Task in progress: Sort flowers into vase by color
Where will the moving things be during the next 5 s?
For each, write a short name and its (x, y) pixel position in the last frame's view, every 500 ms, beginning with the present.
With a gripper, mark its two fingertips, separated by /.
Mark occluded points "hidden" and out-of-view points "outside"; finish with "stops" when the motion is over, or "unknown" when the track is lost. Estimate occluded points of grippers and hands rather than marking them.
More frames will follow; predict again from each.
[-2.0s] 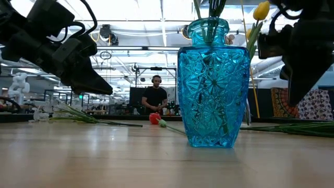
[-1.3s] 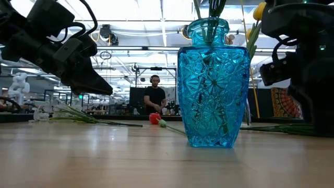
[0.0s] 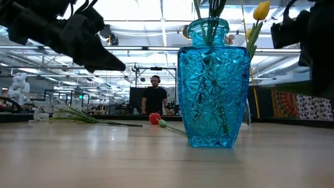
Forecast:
red flower bunch: (310, 88) (296, 51) (263, 23) (225, 18) (204, 18) (188, 19) (177, 26) (175, 26) (175, 27) stops
robot's left gripper: (126, 68)/(125, 67) (139, 43)/(138, 42) (141, 41)/(142, 40) (143, 40)/(143, 40) (144, 29)/(145, 32) outside/(145, 6) outside/(148, 12) (153, 6)/(148, 17) (154, 10)/(149, 21) (153, 12)/(150, 22) (152, 17)/(152, 18)
robot's right gripper: (315, 94)/(315, 94) (268, 36)/(268, 36) (221, 13)/(221, 13) (198, 5)/(198, 5) (180, 11)/(180, 11) (172, 4)/(172, 4) (156, 16)/(156, 16) (159, 21)/(159, 22) (158, 25)/(159, 25) stops

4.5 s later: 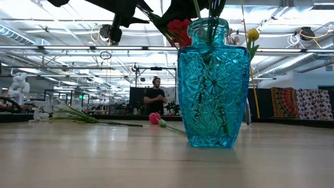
red flower bunch: (175, 27) (175, 29) (175, 31) (164, 27) (146, 20) (147, 13) (153, 7) (159, 1) (202, 5) (210, 13) (209, 24)
robot's left gripper: (153, 12)/(150, 22) (152, 17)/(152, 18) (148, 25)/(147, 26) (137, 36)/(137, 36) (122, 44)/(123, 44) (135, 18)/(135, 17) outside outside outside outside outside
robot's right gripper: (159, 25)/(159, 25) (159, 25)/(159, 26) (162, 15)/(164, 23) (202, 2)/(204, 11) (262, 19)/(263, 25) (264, 80)/(263, 88) (264, 82)/(262, 89) (264, 82)/(263, 89) (265, 84)/(263, 91) (265, 85)/(264, 92) (266, 89)/(265, 96)

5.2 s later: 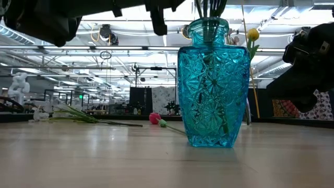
red flower bunch: (208, 29) (207, 30) (206, 32) (205, 34) (206, 39) (208, 45) stops
white flower bunch: (76, 115) (76, 115) (76, 115) (76, 115) (76, 115) (76, 115) (76, 115) (76, 115) (76, 115) (74, 116) (89, 115)
robot's left gripper: outside outside outside outside outside (161, 40)/(167, 36) (110, 80)/(118, 79) (108, 97)/(117, 96) (98, 112)/(107, 111) (97, 122)/(107, 121) (100, 125)/(108, 126)
robot's right gripper: (266, 89)/(265, 96) (266, 89)/(265, 96) (266, 89)/(265, 96) (266, 89)/(265, 97) (267, 91)/(265, 98) (268, 95)/(267, 101) (268, 97)/(267, 103) (269, 100)/(268, 106) (270, 102)/(269, 108) (273, 104)/(272, 109) (274, 104)/(272, 109)

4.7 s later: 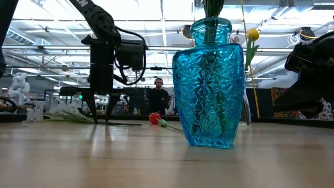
white flower bunch: (73, 116) (99, 114) (125, 111) (147, 102) (154, 64) (161, 26) (209, 16) (240, 23) (241, 27) (236, 29) (236, 32)
red tulip: (166, 125) (170, 125) (175, 124) (178, 124) hidden hidden hidden hidden hidden hidden hidden
robot's left gripper: (96, 124)/(105, 124) (103, 124)/(110, 126) (105, 126)/(105, 126) (140, 105)/(140, 105) (159, 64)/(159, 64) (159, 8)/(159, 8) outside outside (238, 11)/(238, 11) (239, 18)/(239, 18) (240, 34)/(240, 34)

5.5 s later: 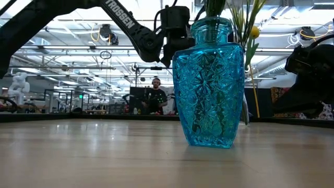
white flower bunch: (242, 34) (241, 38) (240, 39) (231, 44) stops
robot's left gripper: (243, 50)/(245, 50) (237, 59)/(243, 58) (237, 61)/(244, 60) (233, 67)/(240, 65) (229, 64)/(236, 63) (231, 65)/(238, 64) (219, 70)/(225, 69) (194, 72)/(200, 73) (171, 88)/(178, 89) (179, 113)/(188, 111) (195, 112)/(205, 109)
robot's right gripper: (272, 107)/(271, 112) (272, 107)/(271, 112) (272, 107)/(271, 112) (272, 107)/(271, 112) (272, 107)/(271, 112) (272, 107)/(271, 112) (272, 107)/(272, 112) (272, 107)/(272, 113) (274, 113)/(274, 117) (276, 121)/(276, 125) (276, 123)/(276, 127)

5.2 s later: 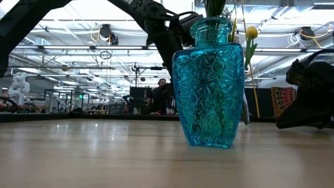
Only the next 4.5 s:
red tulip: hidden hidden (187, 125) (138, 124) (124, 89) (121, 45) (153, 18) (199, 10) (199, 11) (200, 16)
robot's left gripper: (195, 111)/(204, 108) (196, 130)/(206, 128) (189, 133)/(189, 133) (153, 127)/(153, 127) (124, 117)/(124, 117) (142, 24)/(142, 23) outside outside outside outside

